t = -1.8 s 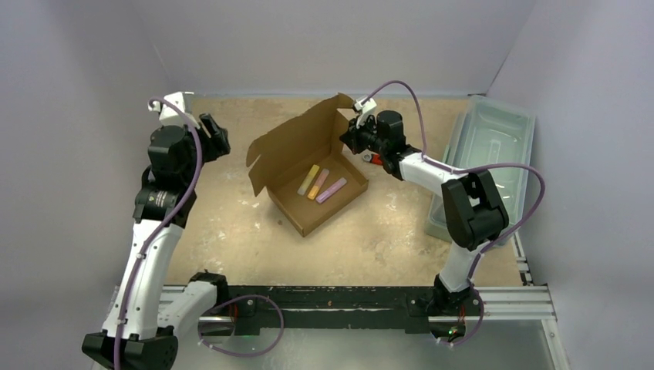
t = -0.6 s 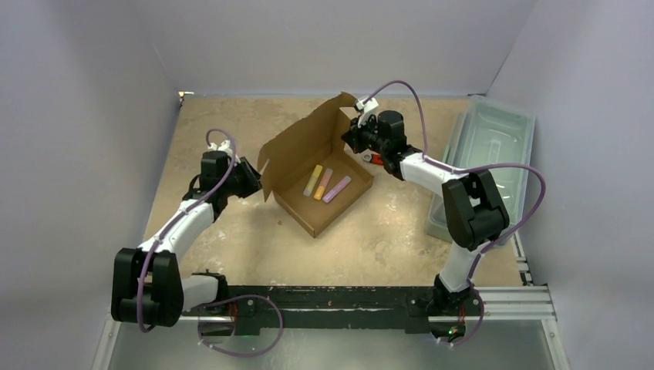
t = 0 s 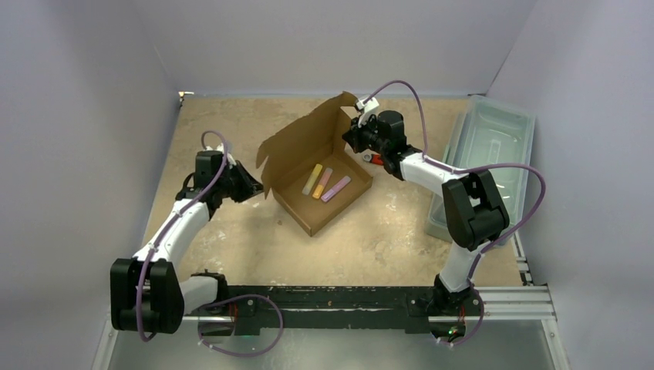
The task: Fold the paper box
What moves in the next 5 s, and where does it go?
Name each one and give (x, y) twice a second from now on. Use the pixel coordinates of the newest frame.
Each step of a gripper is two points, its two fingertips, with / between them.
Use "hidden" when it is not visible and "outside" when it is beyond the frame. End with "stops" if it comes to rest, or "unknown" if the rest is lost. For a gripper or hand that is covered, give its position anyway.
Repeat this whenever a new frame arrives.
brown cardboard box: (315, 166) (320, 166) (320, 166) (325, 167) (329, 169) (329, 169) (328, 169) (323, 167) (316, 164) (316, 162) (320, 164)
robot's left gripper: (264, 188)/(265, 187) (269, 192)/(270, 191) (271, 197)/(271, 197) (283, 192)/(284, 191) (274, 189)/(278, 186) (255, 136)/(269, 133) (288, 127)/(307, 134) (298, 145)/(300, 146) (291, 130)/(292, 131) stops
robot's right gripper: (344, 135)/(344, 135) (344, 136)/(344, 135) (344, 135)/(344, 135) (341, 137)/(342, 137) (342, 136)/(342, 136) (343, 136)/(344, 135) (343, 136)/(344, 135) (343, 136)/(343, 136) (345, 136)/(345, 136) (342, 146)/(345, 144) (365, 139)/(374, 123)

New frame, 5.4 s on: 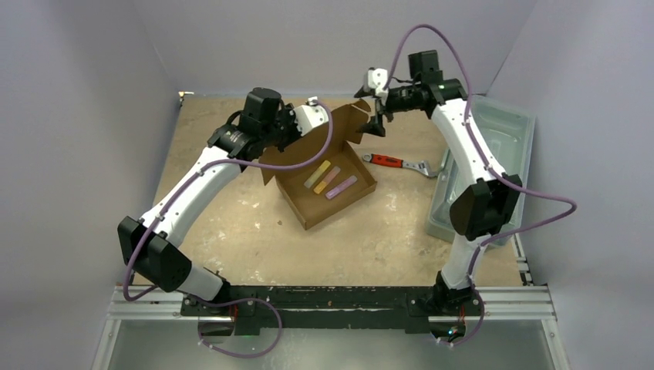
brown cardboard box: (318, 167) (317, 168) (316, 167) (314, 161) (314, 159) (318, 163) (318, 162) (311, 160) stops
yellow chalk stick: (318, 174) (319, 172) (318, 173) (313, 167) (312, 166) (315, 167) (316, 168) (309, 165) stops
orange chalk stick: (327, 180) (328, 178) (327, 179) (320, 175) (319, 174) (323, 175) (324, 175) (317, 173) (311, 169) stops
purple chalk stick: (341, 187) (341, 186) (340, 188) (331, 185) (329, 184) (334, 184) (335, 184) (327, 183) stops
robot's left gripper: (297, 129)/(298, 130) (301, 130)/(302, 131) (302, 128)/(304, 132) (239, 108)/(265, 117) (227, 147)/(237, 145) (264, 148)/(268, 147) (269, 155)/(272, 154) (274, 168)/(277, 166) (268, 178)/(271, 176) (228, 157)/(245, 152) (252, 111)/(277, 128)
robot's right gripper: (354, 130)/(354, 98) (342, 127)/(341, 104) (341, 118)/(341, 117) (341, 117)/(341, 117) (341, 118)/(341, 117) (341, 119)/(341, 119) (337, 119)/(337, 119) (332, 120)/(332, 119) (332, 125)/(332, 125) stops

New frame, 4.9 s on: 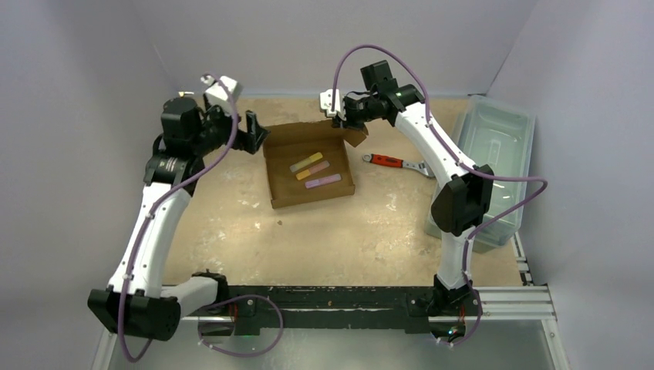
brown cardboard box: (308, 162) (308, 162) (310, 163) (311, 162) (308, 159) (304, 155) (301, 153) stops
yellow chalk stick: (307, 162) (307, 162) (308, 162) (308, 162) (305, 158) (300, 156) (295, 156) (292, 157) (291, 159) (292, 163) (293, 166)
orange chalk stick: (313, 170) (313, 170) (314, 170) (315, 170) (313, 164) (309, 162) (305, 161) (302, 162) (301, 163) (303, 167) (304, 170)
purple chalk stick: (323, 181) (323, 181) (324, 181) (326, 180) (325, 173) (322, 169) (318, 168) (316, 168) (315, 168) (317, 171) (319, 174)
robot's left gripper: (243, 117)/(269, 130) (282, 117)/(292, 130) (289, 126)/(290, 128) (288, 126)/(290, 130) (288, 129)/(289, 130) (286, 129)/(287, 130) (281, 128)/(282, 129) (278, 129)/(279, 130) (276, 128)/(277, 129) (274, 125)/(275, 125) (271, 124)/(272, 125)
robot's right gripper: (333, 126)/(333, 125) (333, 127)/(333, 126) (333, 127)/(332, 126) (333, 127)/(332, 126) (332, 131)/(334, 108) (367, 117)/(377, 102) (348, 132)/(354, 116) (333, 126)/(338, 111) (326, 119)/(327, 116) (324, 115)/(324, 115) (321, 116)/(321, 116)

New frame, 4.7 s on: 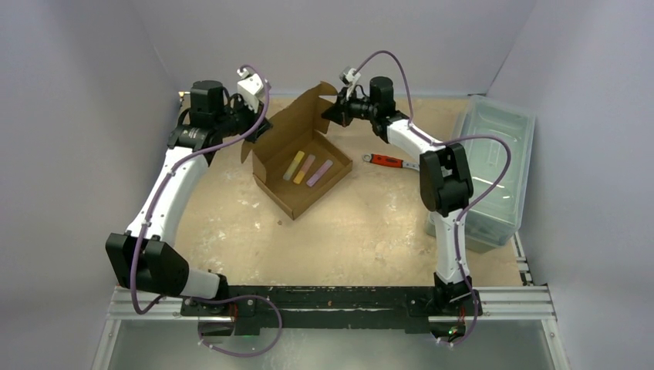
brown cardboard box: (298, 151) (298, 153) (297, 155) (295, 156) (292, 156) (290, 163) (289, 169) (289, 171) stops
yellow chalk stick: (293, 166) (293, 167) (292, 167) (289, 165) (285, 163) (280, 165) (277, 169) hidden hidden hidden hidden
orange chalk stick: (304, 170) (304, 171) (303, 171) (299, 169) (295, 166) (291, 168) (288, 171) hidden hidden hidden hidden
purple chalk stick: (319, 173) (319, 175) (318, 176) (314, 173) (311, 170) (306, 171) (302, 173) hidden hidden hidden hidden
robot's left gripper: (272, 124)/(273, 125) (270, 125)/(271, 125) (270, 126)/(271, 127) (272, 129)/(273, 130) (272, 135)/(273, 136) (275, 148)/(275, 149) (277, 177)/(285, 182) (278, 191)/(292, 194) (276, 194)/(290, 194) (266, 184)/(283, 182) (251, 197)/(270, 186)
robot's right gripper: (321, 115)/(322, 115) (320, 118)/(321, 118) (320, 123)/(323, 121) (316, 131)/(321, 128) (319, 143)/(328, 138) (344, 140)/(352, 129) (347, 149)/(354, 136) (340, 150)/(344, 137) (315, 161)/(316, 159) (316, 167)/(317, 165) (312, 167)/(316, 161)

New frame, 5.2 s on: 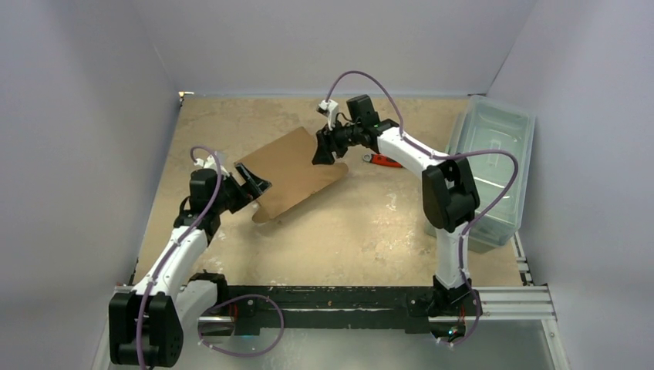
brown cardboard box: (291, 174) (291, 174) (290, 174) (290, 174) (296, 174) (303, 176) (306, 178) (307, 178) (314, 180) stops
robot's left gripper: (251, 196)/(269, 184) (253, 199)/(270, 185) (252, 200)/(269, 185) (252, 203)/(267, 186) (255, 203)/(268, 186) (255, 204)/(268, 188) (254, 189)/(268, 176) (253, 189)/(268, 176) (257, 189)/(271, 175) (266, 197)/(276, 180) (274, 194)/(282, 178)
robot's right gripper: (314, 161)/(322, 152) (325, 155)/(336, 151) (324, 156)/(331, 154) (326, 156)/(329, 155) (334, 156)/(337, 155) (342, 165)/(345, 164) (336, 148)/(347, 144) (334, 152)/(342, 153) (343, 153)/(346, 154) stops

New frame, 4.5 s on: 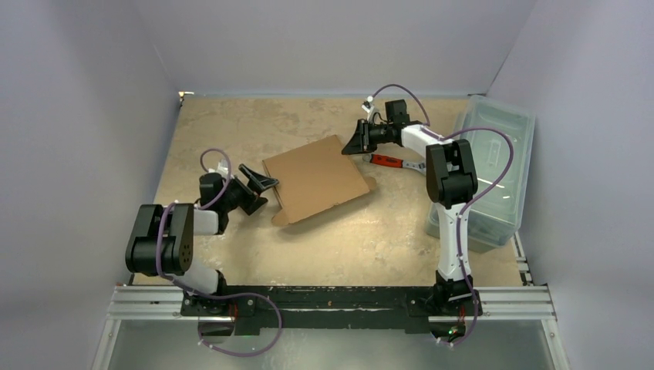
brown cardboard box: (318, 181) (318, 180) (319, 179) (319, 178) (318, 174) (312, 163) (305, 162) (305, 160) (306, 157) (309, 144) (306, 142)
robot's left gripper: (267, 197)/(277, 180) (274, 194)/(282, 177) (279, 190)/(284, 173) (283, 183)/(286, 171) (281, 180)/(285, 168) (279, 174)/(281, 158) (277, 173)/(277, 154) (274, 171)/(273, 152) (273, 169)/(271, 150) (266, 162)/(263, 134) (237, 127)/(251, 109)
robot's right gripper: (345, 153)/(347, 153) (345, 153)/(348, 153) (346, 153)/(348, 153) (347, 152)/(350, 153) (352, 148)/(364, 144) (345, 176)/(340, 146) (315, 188)/(309, 156) (306, 185)/(304, 154) (302, 175)/(303, 154) (307, 159)/(311, 139) (312, 143)/(320, 128)

